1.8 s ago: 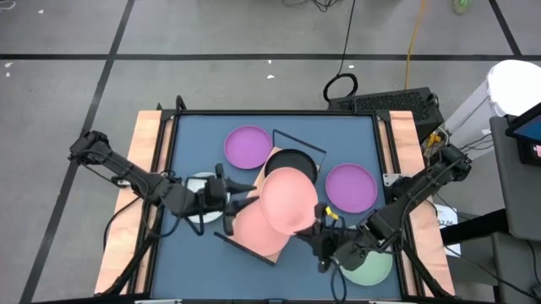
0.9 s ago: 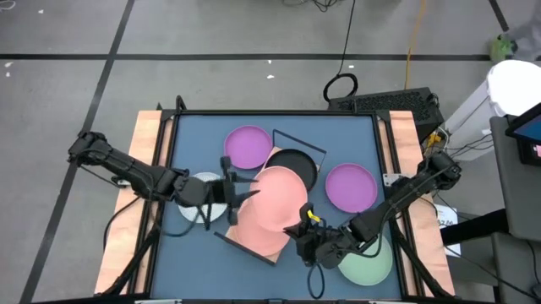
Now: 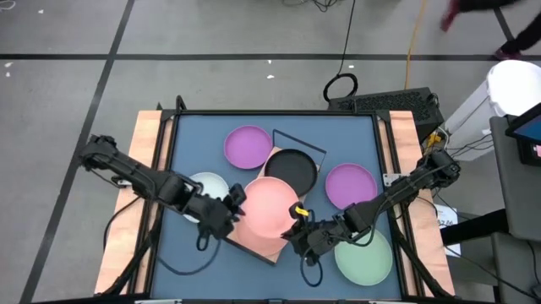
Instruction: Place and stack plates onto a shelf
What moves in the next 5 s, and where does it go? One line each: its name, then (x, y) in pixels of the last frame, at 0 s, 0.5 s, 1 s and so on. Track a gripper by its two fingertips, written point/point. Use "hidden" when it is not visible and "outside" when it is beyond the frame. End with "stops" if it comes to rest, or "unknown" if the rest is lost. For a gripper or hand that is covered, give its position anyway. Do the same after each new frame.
pink plate: (270, 208) (270, 209) (269, 209) (268, 210) (267, 212) (264, 217) (260, 222) (261, 227) (263, 227) stops
robot's left gripper: (245, 214)/(239, 219) (245, 217)/(242, 220) (242, 223)/(241, 223) (238, 222)/(237, 223) (237, 213)/(237, 213) (231, 212)/(230, 212) (230, 218)/(229, 218) (231, 219)/(231, 219) (234, 219)/(233, 219) (235, 220)/(234, 220) (236, 224)/(235, 224)
robot's right gripper: (281, 235)/(281, 235) (281, 236)/(281, 235) (279, 244)/(277, 240) (289, 249)/(287, 240) (311, 264)/(307, 254) (305, 236)/(304, 227) stops

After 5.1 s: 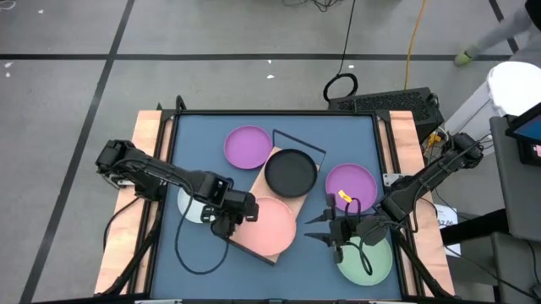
robot's left gripper: (239, 224)/(236, 224) (240, 221)/(236, 223) (249, 190)/(246, 194) (242, 171)/(242, 176) (239, 167)/(239, 172) (238, 171)/(238, 176) (238, 174)/(238, 179) (240, 172)/(240, 177) (239, 182)/(239, 187) (238, 192)/(237, 197) (238, 192)/(237, 197)
robot's right gripper: (305, 233)/(304, 224) (304, 233)/(304, 224) (301, 237)/(301, 237) (296, 239)/(296, 239) (290, 234)/(290, 234) (293, 234)/(293, 234) (312, 217)/(312, 217) (326, 210)/(326, 210) (333, 220)/(334, 218) (333, 207)/(334, 206) (333, 210)/(336, 206)

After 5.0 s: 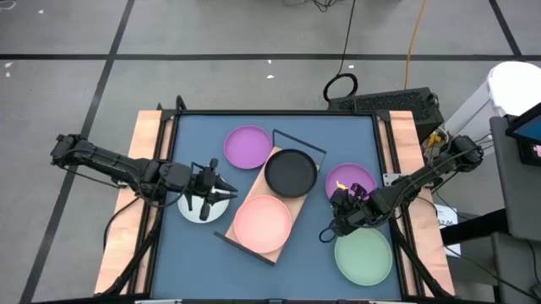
green plate: (364, 258) (364, 258) (364, 258) (359, 262) (354, 267) (339, 267) (325, 248) (309, 212) (291, 190) (284, 178) (284, 174)
robot's right gripper: (333, 210)/(336, 206) (331, 236)/(333, 230) (342, 240)/(341, 233) (345, 237)/(343, 230) (344, 239)/(344, 238) (339, 238)/(339, 238) (334, 231)/(334, 231) (325, 185)/(325, 185) (310, 176)/(310, 176) (306, 167)/(306, 167) (307, 169)/(307, 169)

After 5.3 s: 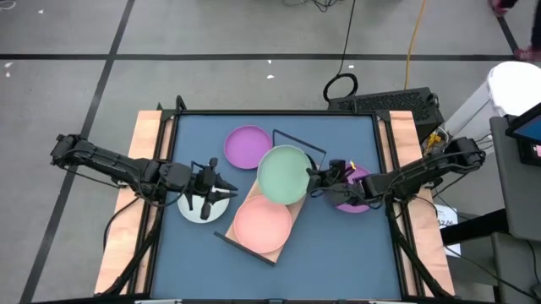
green plate: (285, 175) (291, 169) (293, 167) (292, 168) (291, 172) stops
robot's right gripper: (307, 169)/(307, 169) (313, 167)/(314, 167) (314, 166)/(314, 166) (313, 168)/(314, 168) (313, 169)/(313, 169) (311, 168)/(314, 169) (310, 171)/(314, 170) (312, 191)/(315, 186) (313, 211)/(315, 204) (317, 213)/(318, 207) (326, 211)/(329, 205)

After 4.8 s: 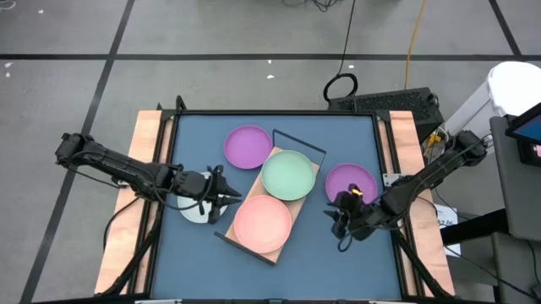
purple plate: (351, 187) (351, 187) (351, 187) (351, 187) (345, 198) (339, 208) (331, 225) (322, 238) (313, 241) (303, 245) (296, 243)
robot's left gripper: (241, 197)/(241, 201) (241, 196)/(241, 201) (242, 195)/(242, 200) (242, 195)/(242, 200) (244, 194)/(244, 199) (244, 194)/(244, 199) (245, 201)/(244, 206) (256, 217)/(252, 231) (277, 237)/(272, 253) (279, 244)/(275, 254) (275, 255)/(274, 257)
robot's right gripper: (323, 211)/(326, 205) (331, 208)/(334, 202) (336, 207)/(339, 201) (337, 206)/(339, 202) (338, 208)/(338, 208) (334, 226)/(334, 226) (336, 246)/(336, 246) (328, 266)/(328, 266) (320, 271)/(320, 271) (315, 272)/(315, 272) (306, 272)/(304, 264)

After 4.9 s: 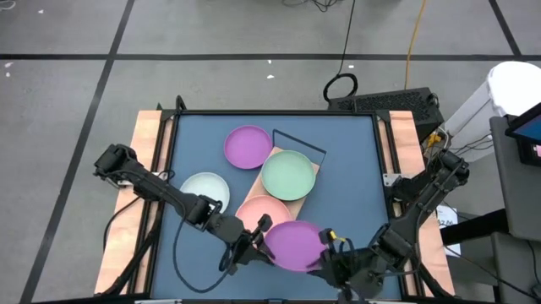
purple plate: (296, 246) (294, 232) (281, 225) (273, 223) (264, 222) (255, 220) (257, 221) (259, 223) (261, 224) (265, 225) (267, 226)
robot's left gripper: (275, 256)/(273, 258) (272, 250)/(271, 252) (256, 238)/(255, 238) (238, 208)/(237, 209) (225, 210)/(224, 210) (229, 220)/(228, 220) (232, 223)/(231, 223) (234, 224)/(233, 224) (236, 225)/(235, 225) (240, 226)/(237, 227) (242, 224)/(236, 226)
robot's right gripper: (310, 272)/(308, 269) (305, 265)/(303, 244) (315, 270)/(313, 248) (318, 265)/(316, 245) (315, 247)/(316, 228) (319, 242)/(320, 222) (319, 245)/(319, 225) (319, 245)/(319, 225) (319, 245)/(319, 225) (319, 245)/(319, 225) (313, 244)/(313, 225)

